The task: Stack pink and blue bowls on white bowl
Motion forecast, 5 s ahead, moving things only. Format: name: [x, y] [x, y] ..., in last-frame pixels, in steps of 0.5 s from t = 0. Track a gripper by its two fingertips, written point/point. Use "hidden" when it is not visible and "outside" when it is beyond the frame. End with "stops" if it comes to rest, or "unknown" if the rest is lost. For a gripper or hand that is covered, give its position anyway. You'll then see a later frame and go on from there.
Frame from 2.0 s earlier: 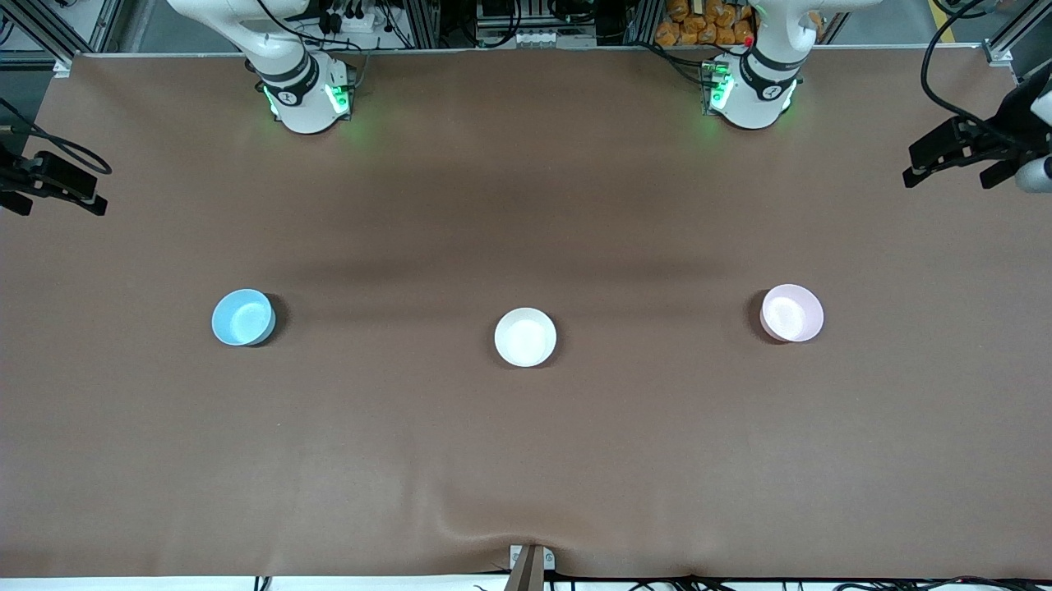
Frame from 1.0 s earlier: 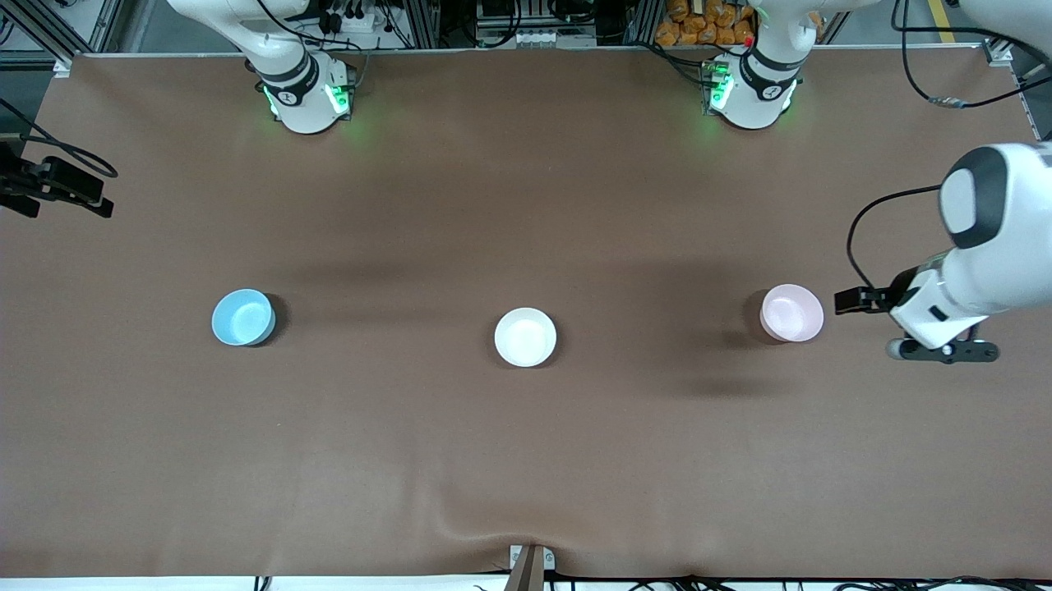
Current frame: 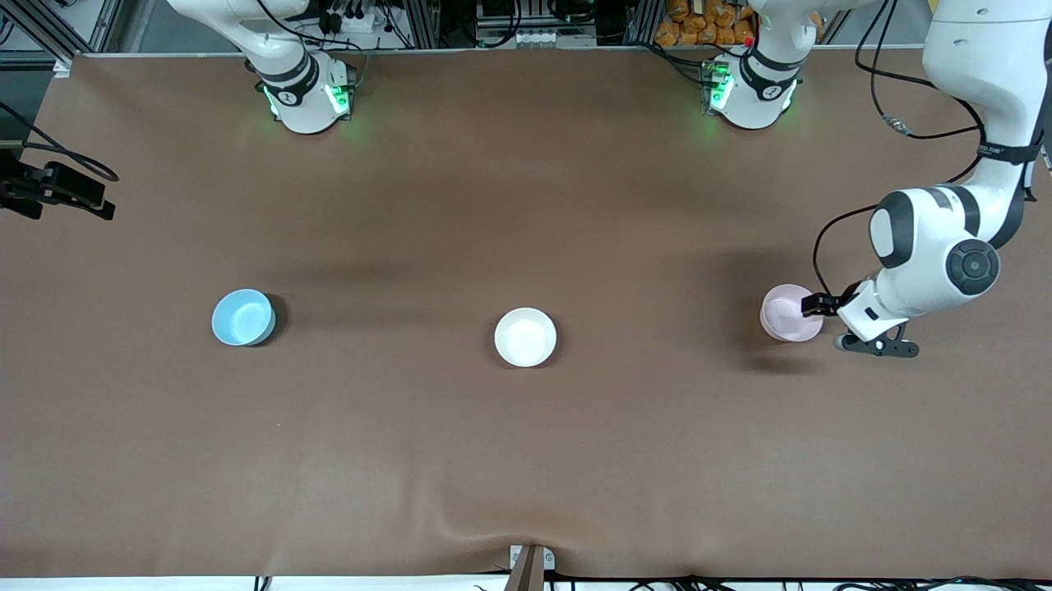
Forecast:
pink bowl: [791, 312] [791, 312] [782, 314] [769, 317] [698, 322] [609, 331] [540, 335] [521, 328] [523, 334] stops
robot's left gripper: [807, 314]/[850, 318] [811, 316]/[828, 318] [814, 316]/[815, 317] [807, 313]/[808, 313] [731, 325]/[733, 325] [636, 323]/[637, 323] [569, 329]/[570, 329] [548, 323]/[549, 323] [551, 329]/[552, 329] [551, 332]/[552, 331] [543, 336]/[558, 333]
robot's right gripper: [44, 213]/[110, 214] [78, 229]/[139, 230] [130, 276]/[184, 275] [148, 279]/[198, 275] [148, 278]/[196, 274] [145, 283]/[193, 277] [142, 292]/[187, 285] [178, 309]/[217, 305] [201, 306]/[236, 305] [218, 309]/[227, 309] [205, 318]/[206, 318]

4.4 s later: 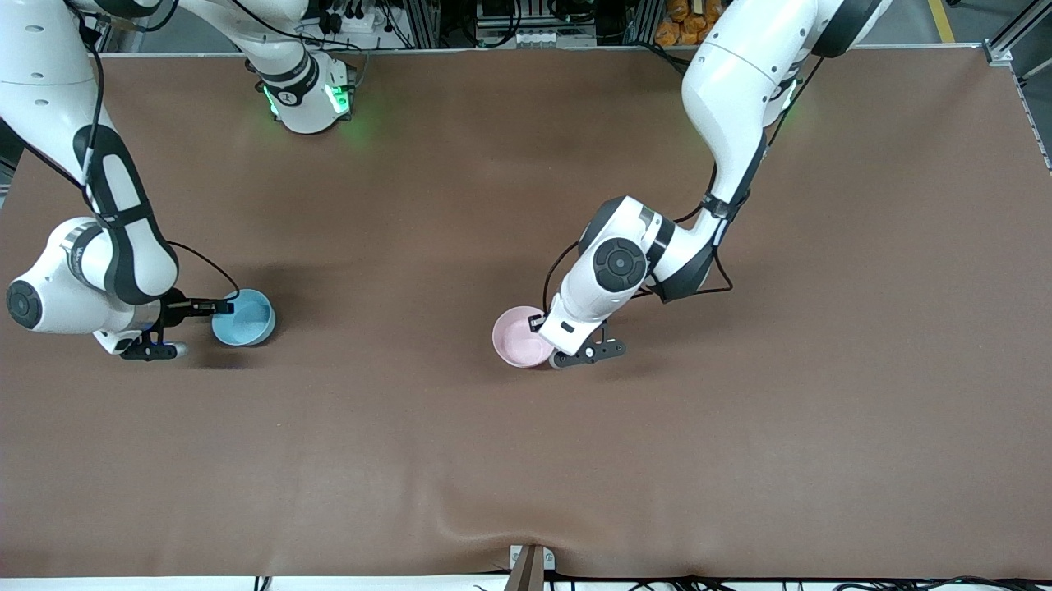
blue bowl: [243, 317] [234, 321] [224, 326] [280, 329] [360, 330] [442, 329] [508, 330] [521, 335] stops
robot's left gripper: [551, 331]/[552, 331] [548, 334]/[554, 333] [534, 341]/[572, 334] [624, 359]/[674, 347] [723, 371]/[777, 363] [786, 330]/[845, 328] [860, 232]/[928, 235] [872, 176]/[942, 178] [875, 195]/[944, 197] stops
robot's right gripper: [215, 308]/[231, 307] [213, 315]/[214, 315] [193, 325]/[193, 325] [255, 329]/[256, 329] [354, 318]/[355, 318] [444, 318]/[444, 318] [483, 327]/[484, 327] [501, 323]/[502, 323] [494, 323]/[508, 329] [387, 339]/[429, 345] [222, 324]/[266, 324]

